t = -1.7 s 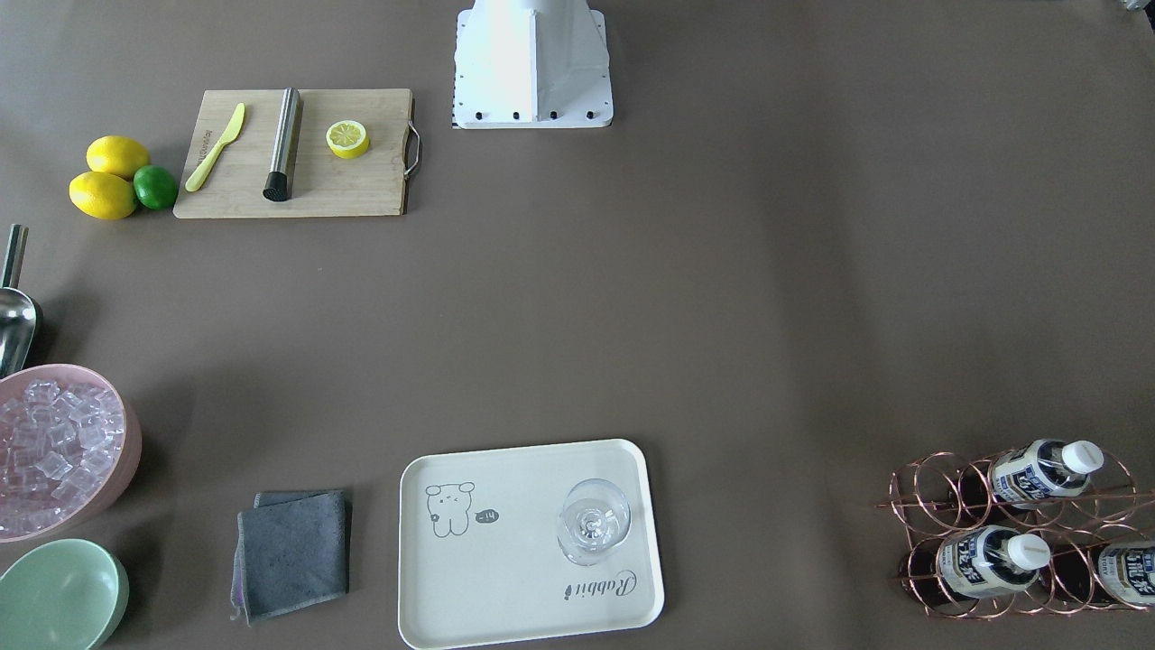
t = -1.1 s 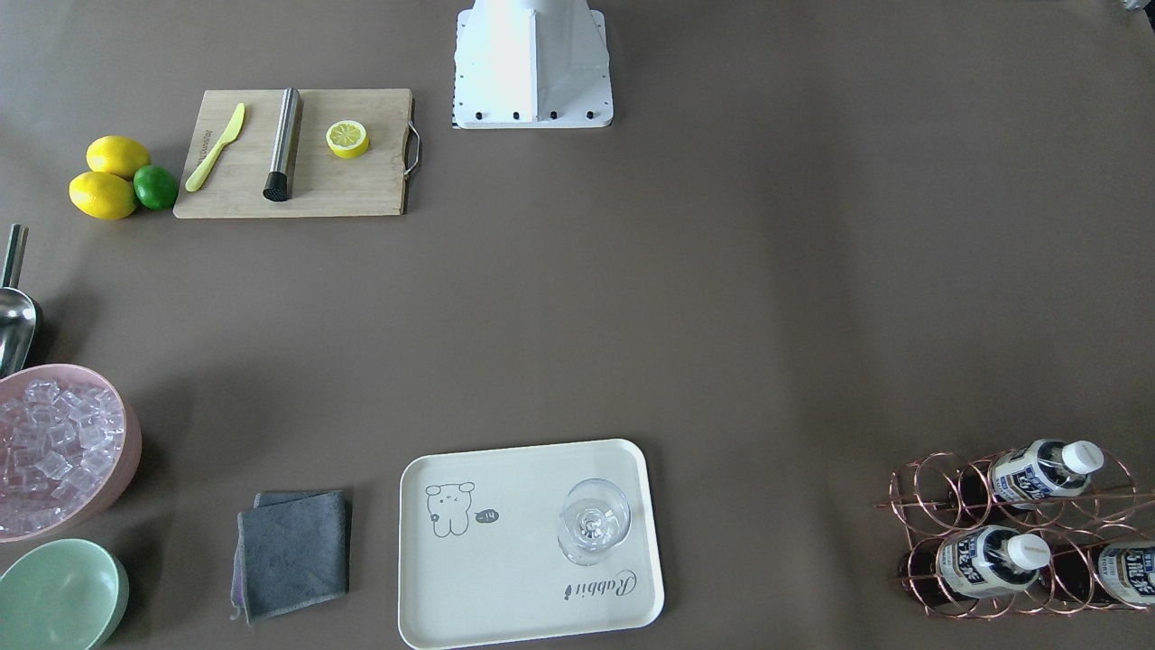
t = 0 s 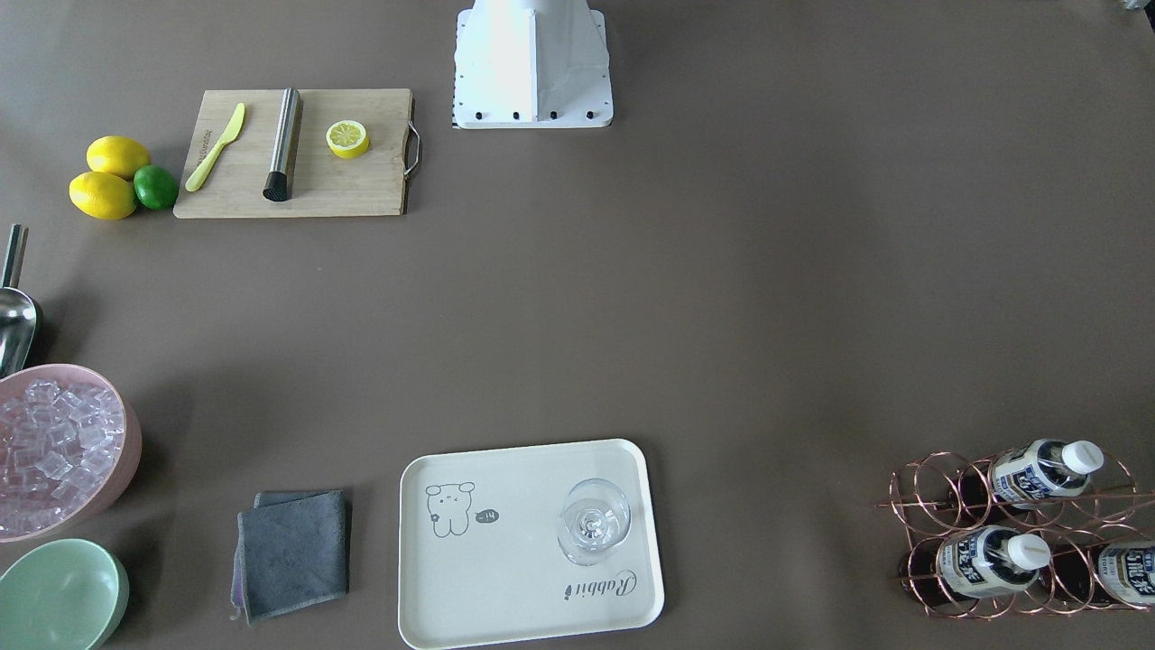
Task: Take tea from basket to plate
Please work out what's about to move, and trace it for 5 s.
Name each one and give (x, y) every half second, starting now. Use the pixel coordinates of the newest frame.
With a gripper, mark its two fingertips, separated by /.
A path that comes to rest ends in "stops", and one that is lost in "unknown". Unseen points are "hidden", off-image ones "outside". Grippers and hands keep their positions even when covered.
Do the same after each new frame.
copper wire basket: (1036, 533) (1036, 533) (1036, 533) (1036, 533) (1036, 533) (1036, 533) (1038, 532) (1040, 532) (1042, 531) (1063, 489) (1091, 434)
tea bottle: (975, 565) (975, 565) (975, 565) (975, 565) (975, 565) (975, 565) (977, 565) (980, 565) (983, 565) (1015, 528) (1056, 478)
tea bottle: (1027, 477) (1027, 477) (1027, 477) (1027, 477) (1027, 477) (1027, 477) (1029, 477) (1031, 477) (1033, 477) (1057, 439) (1088, 388)

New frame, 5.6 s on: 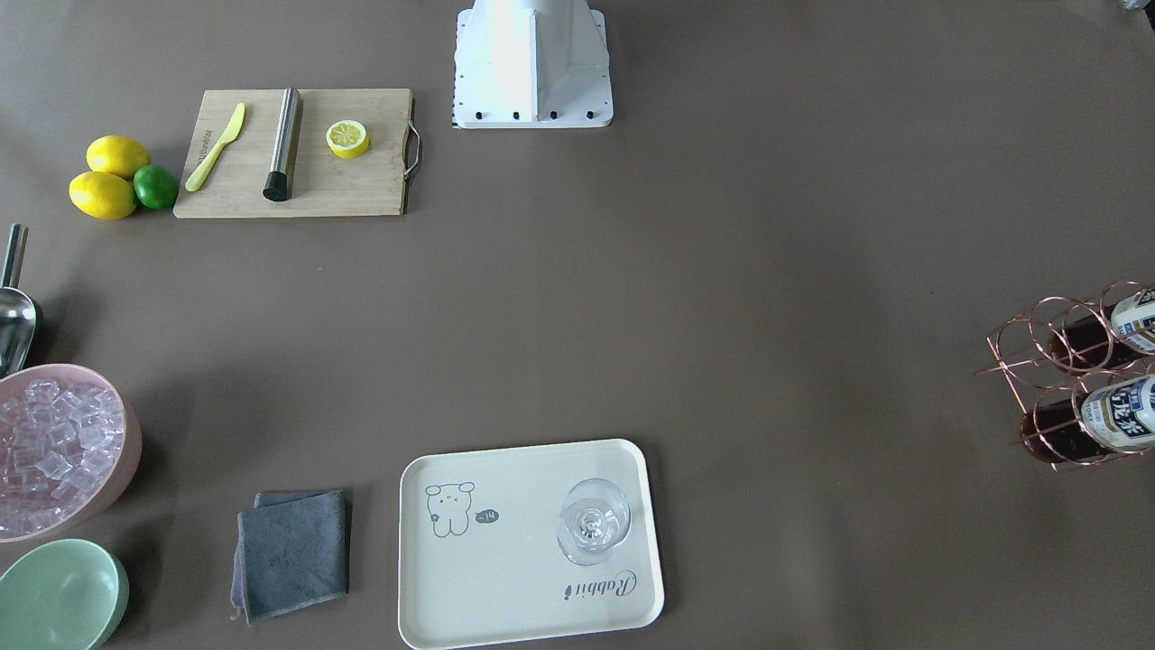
copper wire basket: (1123, 368) (1006, 319) (895, 291) (787, 273) (679, 256) (610, 238) (566, 223) (541, 227) (528, 247) stops
tea bottle: (1105, 419) (955, 359) (835, 327) (729, 309) (623, 290) (556, 269) (511, 256) (480, 263) (464, 281) (469, 279) (473, 278)
tea bottle: (1124, 329) (1008, 277) (897, 249) (790, 232) (683, 216) (615, 199) (570, 187) (542, 192) (526, 211) stops
tea bottle: hidden (1065, 343) (990, 326) (877, 301) (765, 276) (694, 256) (649, 243) (623, 248) (606, 268) stops
robot's left gripper: outside outside (961, 227)/(951, 209) (789, 214)/(782, 196) (714, 179)/(708, 162) (647, 148)/(641, 132) (596, 136)/(591, 120) (549, 149)/(545, 132) (535, 166)/(532, 149) (539, 177)/(535, 161) (540, 182)/(536, 165)
robot's right gripper: outside outside outside outside outside outside outside outside outside (43, 328)/outside (127, 334)/(35, 331)

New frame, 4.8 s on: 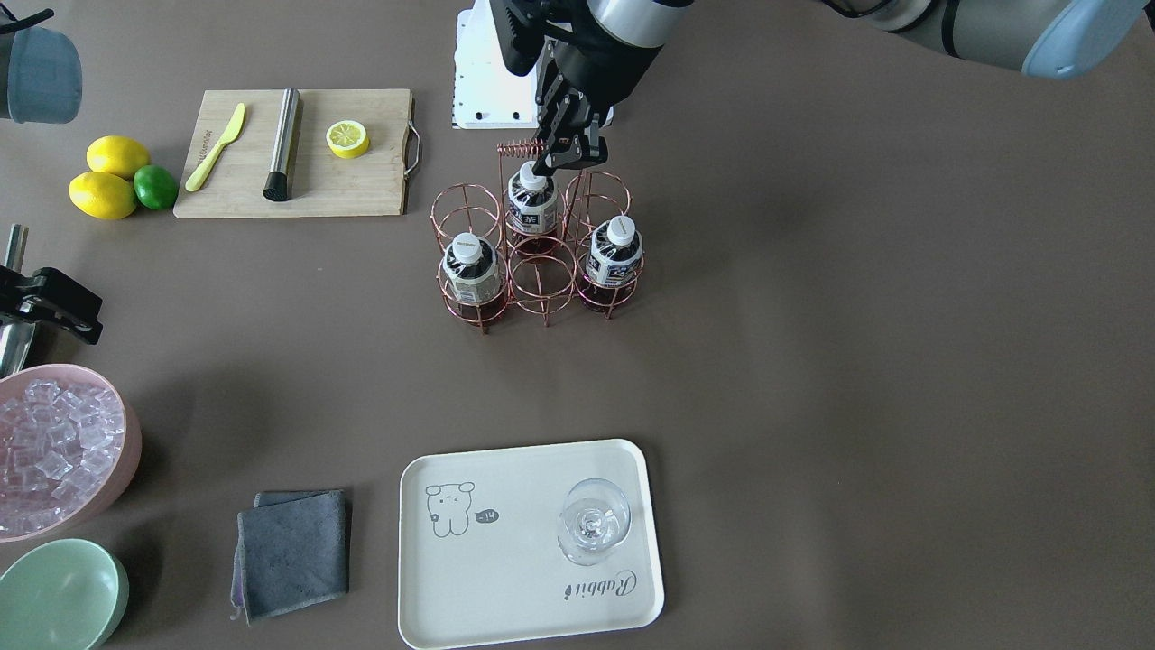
tea bottle: (473, 278) (473, 278) (473, 278) (474, 278) (475, 278) (475, 277) (475, 276) (474, 274) (471, 261) (466, 218) (451, 344)
tea bottle: (612, 262) (612, 262) (613, 261) (614, 261) (615, 260) (615, 260) (615, 260) (615, 260) (616, 260) (617, 260) (633, 275)
robot's right gripper: (94, 335)/(1, 332) (170, 328)/(79, 328) (228, 304)/(141, 310) (336, 267)/(262, 258) (462, 258)/(388, 244) (499, 258)/(427, 245) (501, 251)/(442, 241) (486, 250)/(459, 245) (482, 218)/(453, 213) (477, 169)/(444, 162) (462, 279)/(425, 270)

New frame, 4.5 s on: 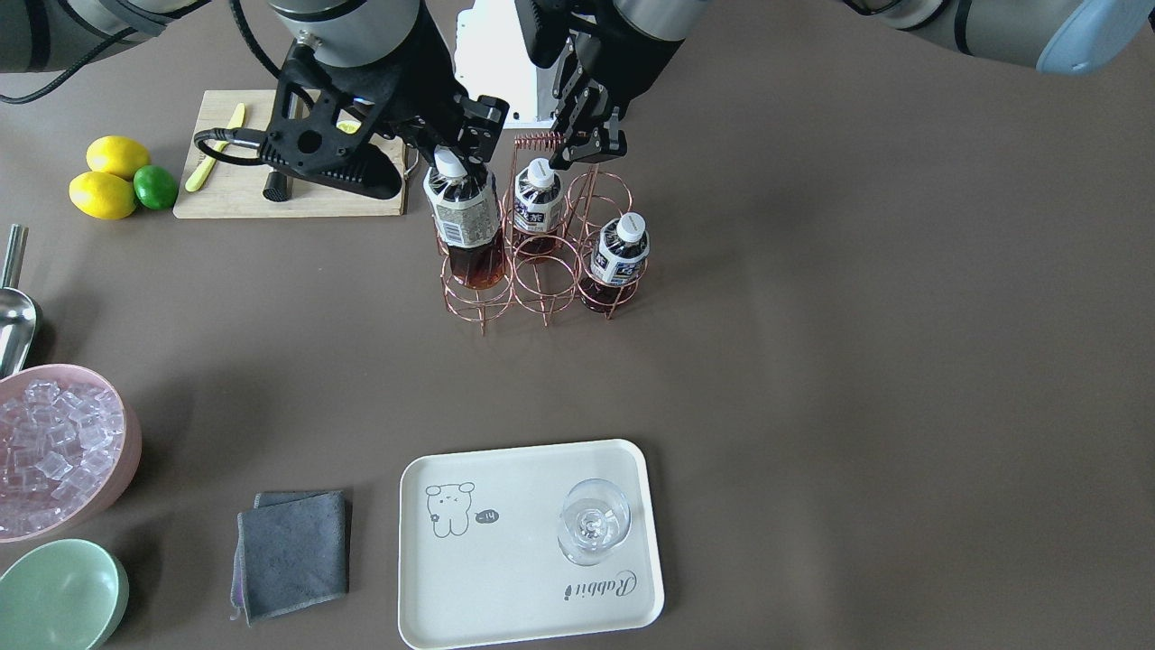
copper wire basket: (538, 244) (551, 255) (563, 266) (652, 250) (821, 290) (976, 343) (1017, 384) (1050, 430) (1069, 483) (1065, 492) (1056, 491)
tea bottle: (466, 217) (450, 350) (435, 483) (436, 521) (443, 526) (449, 527) (447, 525) (445, 521) stops
tea bottle: (536, 204) (550, 217) (565, 229) (658, 206) (824, 243) (978, 294) (1029, 336) (1068, 382) (1084, 436) (1077, 450) (1068, 452)
tea bottle: (617, 260) (634, 275) (651, 291) (752, 266) (926, 298) (1082, 347) (1113, 400) (1136, 458) (1144, 522) (1136, 535) (1128, 533)
robot's left gripper: (555, 175)/(551, 159) (559, 175)/(555, 158) (609, 165)/(604, 147) (724, 153)/(715, 134) (972, 188)/(954, 169) outside/(1138, 228) outside outside outside outside outside
robot's right gripper: (475, 170)/(442, 162) (462, 289)/(425, 280) (432, 461)/(397, 453) (421, 500)/(387, 495) (436, 498)/(403, 496) (444, 494)/(411, 493) (448, 492)/(414, 491) (472, 491)/(384, 489) (430, 466)/(342, 466) (323, 418)/(238, 420) (173, 345)/(93, 350)

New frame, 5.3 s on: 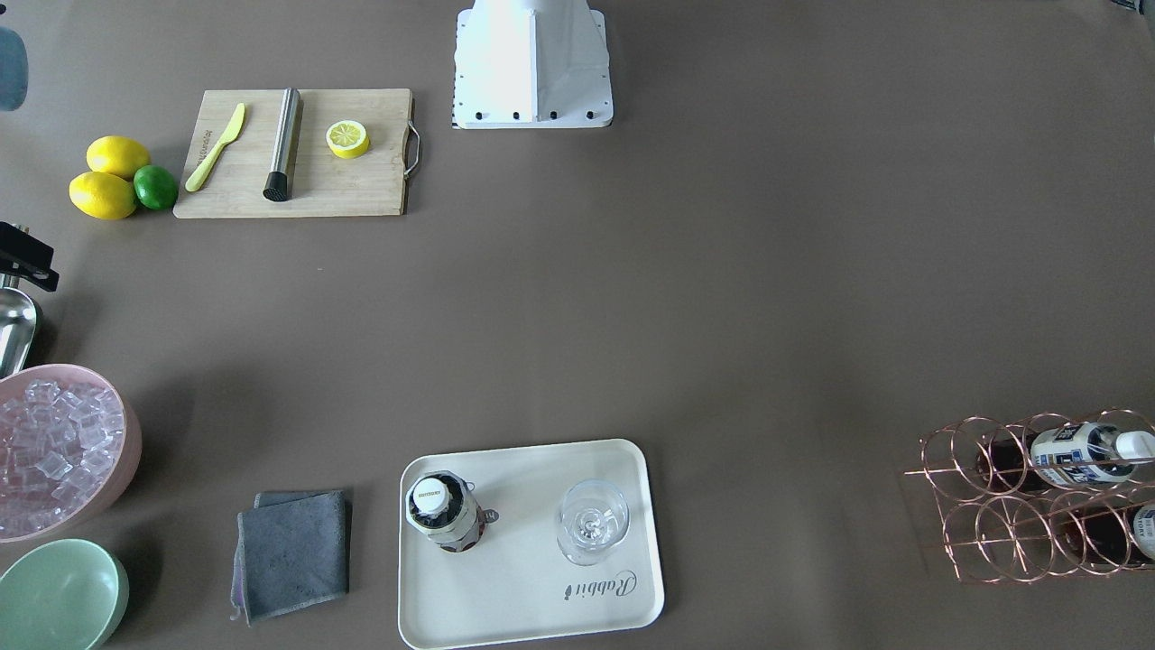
robot's right gripper: (54, 284)/outside outside outside outside stops

